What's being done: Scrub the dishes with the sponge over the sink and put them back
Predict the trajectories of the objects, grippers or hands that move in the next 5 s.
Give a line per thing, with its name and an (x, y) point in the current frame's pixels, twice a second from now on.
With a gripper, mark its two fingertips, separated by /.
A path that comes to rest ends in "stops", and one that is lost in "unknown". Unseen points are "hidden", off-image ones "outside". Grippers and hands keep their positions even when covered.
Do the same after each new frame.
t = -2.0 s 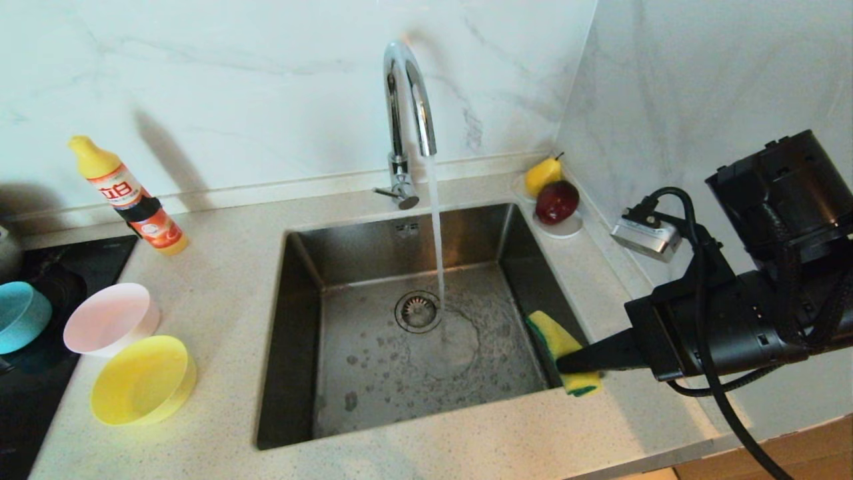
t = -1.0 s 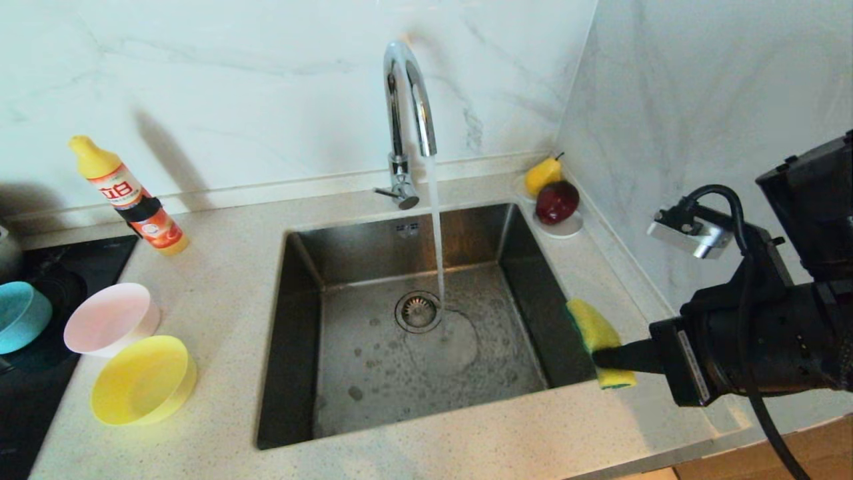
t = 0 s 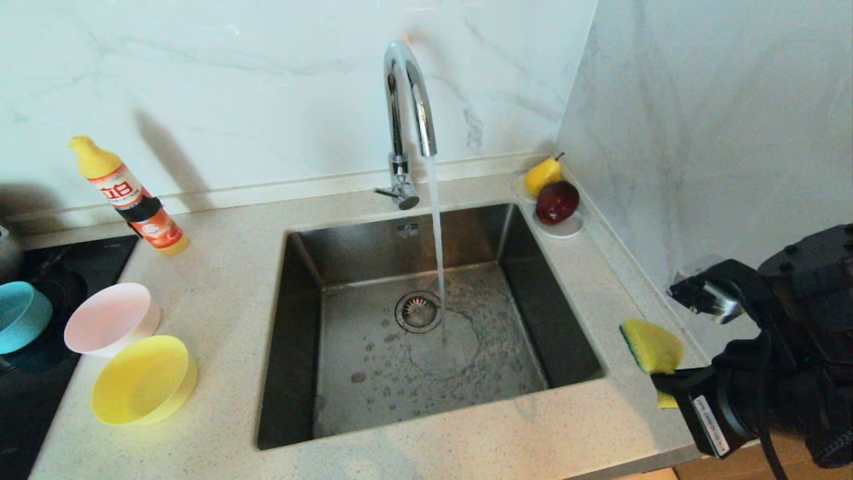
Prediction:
yellow and green sponge: (653, 360) (650, 378) (648, 395) (642, 397) (636, 388) (635, 372) (634, 366) (631, 361) stops
robot's right gripper: (653, 382)/(654, 382) (649, 401)/(650, 400) (641, 410)/(642, 409) (638, 411)/(639, 410) (630, 402)/(631, 401) (627, 385)/(629, 385) (625, 382)/(627, 381) (626, 373)/(628, 373) (605, 379)/(647, 367) (596, 373)/(654, 357) (628, 339)/(631, 338)

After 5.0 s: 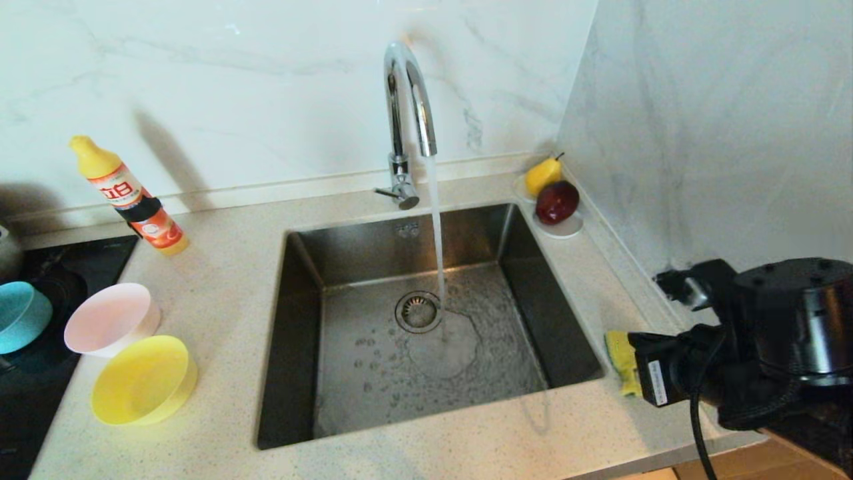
robot's left gripper: outside outside outside outside outside outside outside outside outside outside (258, 277)/(258, 276)
robot's right gripper: (628, 339)/(631, 338) (671, 340)/(672, 339) (760, 402)/(761, 400) (823, 467)/(824, 466) outside outside stops

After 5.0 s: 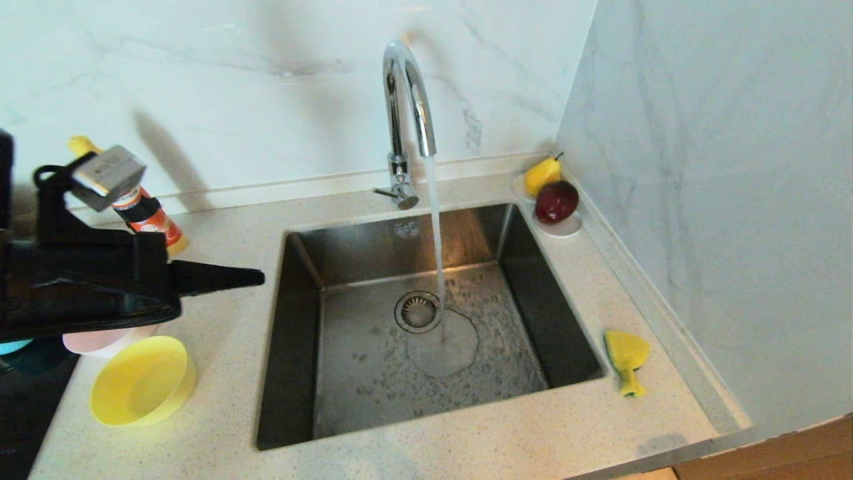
robot's left gripper: (258, 277)/(258, 276) (338, 283)/(338, 283) (358, 251)/(358, 251) (364, 232)/(364, 232) (370, 221)/(370, 220) (370, 205)/(370, 204) (378, 201)/(378, 201) (377, 191)/(377, 191) (376, 188)/(376, 187) (375, 177)/(375, 176) (366, 181)/(367, 180)

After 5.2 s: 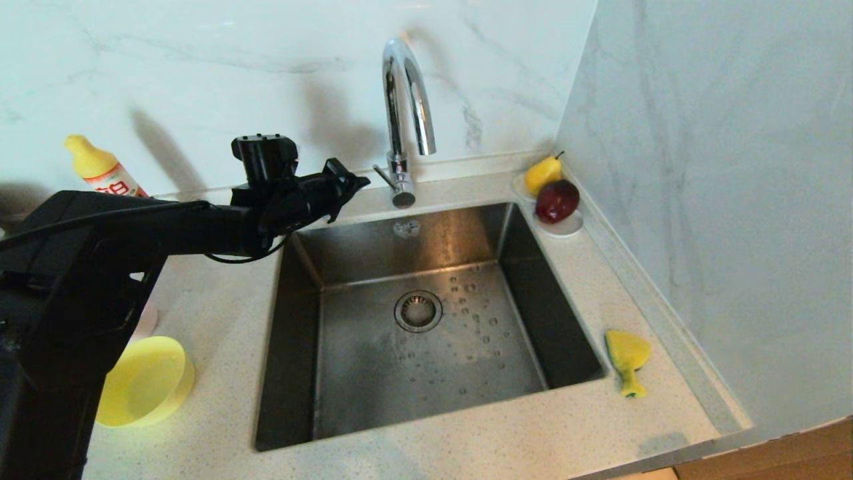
robot's left gripper: (362, 181)/(362, 181) (357, 174)/(357, 174) (378, 165)/(378, 165) (385, 173)/(385, 172) (384, 175)/(384, 174) (381, 175)/(382, 174) (359, 120)/(360, 119) (233, 106)/(234, 105) outside outside outside

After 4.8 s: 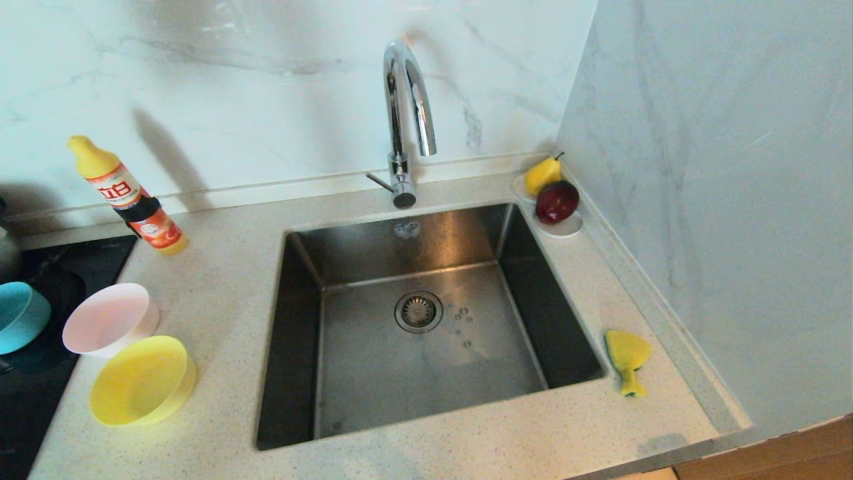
pink bowl: (112, 320) (112, 320) (112, 320) (112, 320) (112, 320) (112, 320) (105, 327) (94, 338) (89, 329) (83, 316) (83, 316)
robot's left gripper: outside outside outside/(38, 316) (4, 380)/(69, 331) (14, 392)/(80, 338) (19, 399)/(86, 343) (33, 384)/(73, 350) (53, 365)/(54, 364) (35, 352)/(36, 352) (16, 329)/(17, 329) (14, 340)/(23, 334)

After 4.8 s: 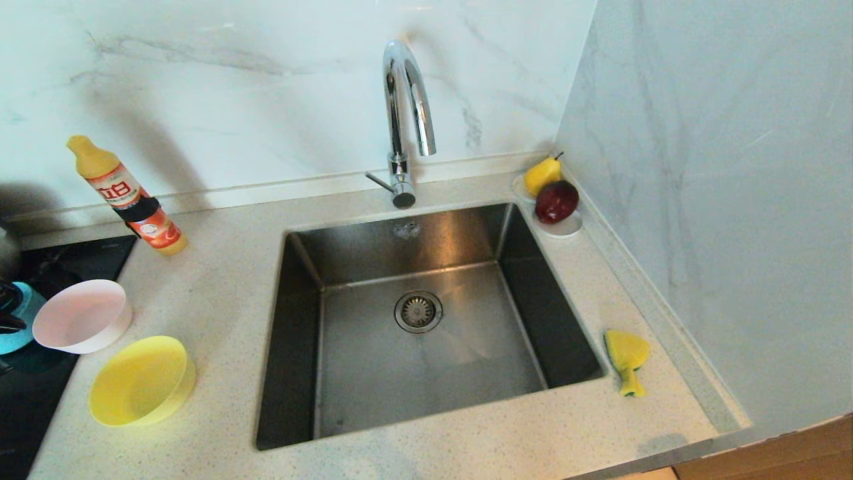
pink bowl: (83, 316) (83, 316) (83, 316) (83, 319) (74, 326) (63, 317) (73, 311) (99, 331) (115, 354) (117, 361) (119, 371)
robot's left gripper: (14, 330)/(15, 329) (6, 358)/(41, 330) (6, 381)/(62, 336) (20, 379)/(57, 349) (39, 367)/(39, 366) (25, 350)/(26, 349) (31, 331)/(32, 331) (70, 370)/(71, 369) (82, 384)/(83, 383) (86, 392)/(87, 391) (84, 400)/(85, 399)

